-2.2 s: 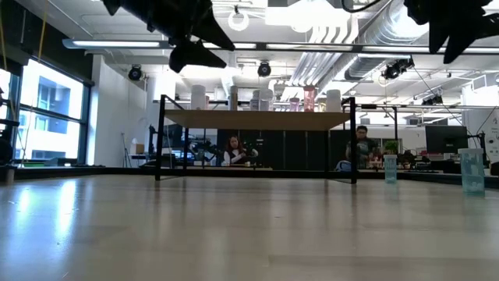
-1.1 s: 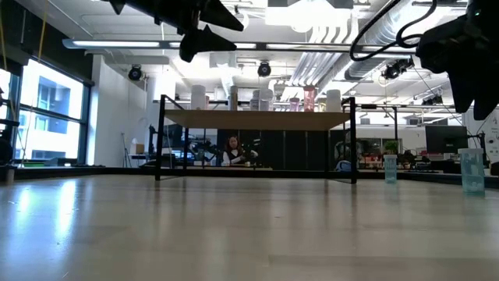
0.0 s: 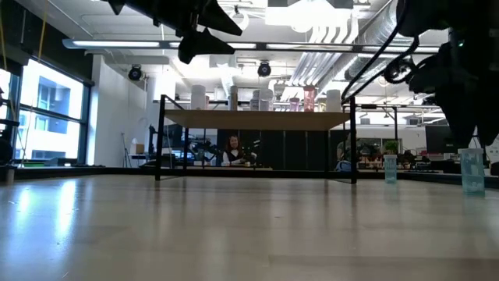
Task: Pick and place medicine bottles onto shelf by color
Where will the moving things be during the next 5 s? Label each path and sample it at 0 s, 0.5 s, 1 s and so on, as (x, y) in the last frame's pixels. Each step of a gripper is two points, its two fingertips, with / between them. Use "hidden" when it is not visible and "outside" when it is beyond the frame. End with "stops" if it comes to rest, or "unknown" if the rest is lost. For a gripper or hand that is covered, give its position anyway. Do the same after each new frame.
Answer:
translucent teal pill bottle: (472, 171) (472, 171) (472, 169) (443, 146) (368, 96) (329, 52) (313, 25) (301, 10) (298, 19) (309, 68) (317, 87)
robot's left gripper: (235, 51)/(241, 35) (235, 51)/(241, 35) (235, 51)/(241, 35) (234, 52)/(241, 37) (234, 52)/(241, 38) (234, 52)/(241, 38) (234, 51)/(241, 37) (240, 36)/(247, 21) (239, 38)/(246, 24) stops
robot's right gripper: (464, 147)/(487, 146) (458, 160)/(482, 156) (467, 161)/(480, 159) (443, 140)/(453, 140) (368, 88)/(376, 92) (331, 45)/(337, 51) (317, 17)/(321, 22) (303, 3)/(307, 8) (299, 10)/(303, 15) (309, 62)/(314, 64) (316, 80)/(320, 82)

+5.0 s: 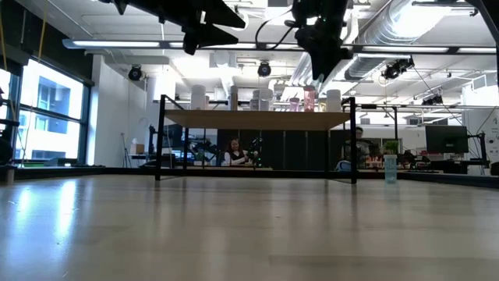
translucent teal pill bottle: (317, 87) (320, 97) (317, 101) stops
robot's left gripper: (238, 41)/(245, 28) (238, 41)/(245, 28) (238, 41)/(245, 28) (238, 41)/(245, 28) (238, 41)/(245, 28) (238, 41)/(245, 28) (236, 47)/(243, 35) (238, 44)/(243, 29) (240, 37)/(244, 21) (239, 40)/(242, 26) (223, 62)/(221, 47)
robot's right gripper: (316, 80)/(320, 82) (318, 91)/(323, 93) (313, 97)/(318, 99) (314, 100)/(319, 101) (314, 101)/(319, 102) (311, 100)/(319, 102) (303, 81)/(311, 84) (306, 36)/(312, 43) (335, 15)/(342, 22) (387, 20)/(403, 32) (458, 15)/(489, 28)

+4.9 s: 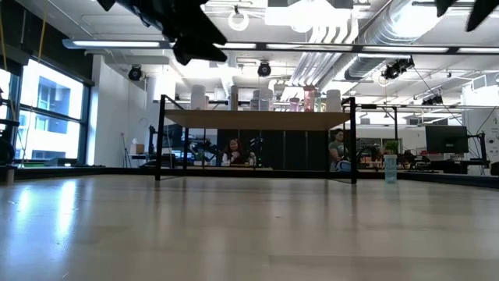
white medicine bottle with blue label: hidden hidden hidden hidden hidden hidden hidden hidden hidden (356, 49) (263, 3)
robot's left gripper: (228, 57)/(227, 43) (209, 66)/(202, 48) (200, 56)/(192, 31) (197, 59)/(198, 30) (199, 64)/(205, 37) (198, 62)/(205, 35) (198, 62)/(205, 36) (198, 61)/(204, 36) (194, 65)/(191, 38) (194, 58)/(183, 26) (198, 19)/outside
robot's right gripper: (442, 18)/(470, 30) outside outside outside outside outside outside outside outside (362, 12)/(361, 40) outside

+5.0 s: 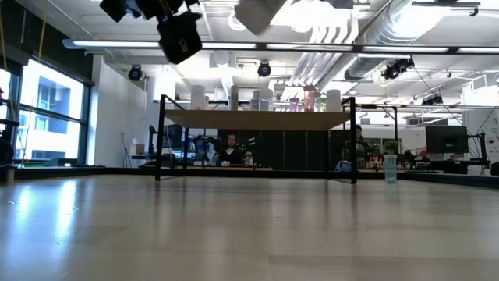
white medicine bottle with blue label: (263, 3) hidden hidden hidden hidden hidden hidden hidden hidden hidden (194, 2)
robot's left gripper: (198, 19)/outside outside outside outside outside outside outside outside outside outside outside

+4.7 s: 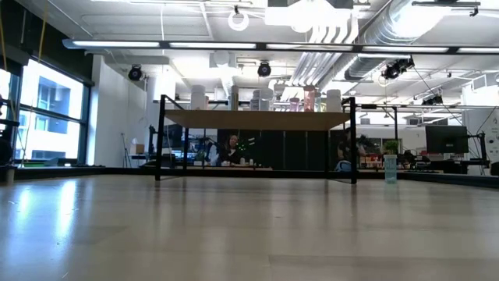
white medicine bottle with blue label: hidden (194, 2) (215, 36) (221, 56) (221, 67) (232, 77) (240, 87) (238, 92) stops
robot's left gripper: outside (190, 1)/outside (210, 39)/(215, 33) (221, 63)/(227, 56) (214, 74)/(222, 69) (224, 84)/(232, 81) (233, 88)/(242, 87) (231, 96)/(240, 95) (230, 97)/(241, 96) (228, 97)/(243, 96) (223, 93)/(240, 93)

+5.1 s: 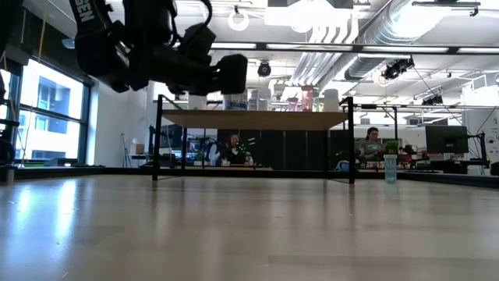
robot's left gripper: (227, 88)/(244, 88) (217, 55)/(236, 59) (186, 2)/outside outside (201, 20)/(207, 4) (196, 29)/(200, 13) (189, 35)/(194, 21) stops
robot's right gripper: outside outside outside/(347, 1) (367, 27)/(379, 27) (372, 46)/(388, 47) (386, 71)/(405, 70) (397, 97)/(417, 98) (391, 127)/(412, 130) (383, 147)/(403, 152) (380, 148)/(400, 153) (380, 156)/(401, 160)

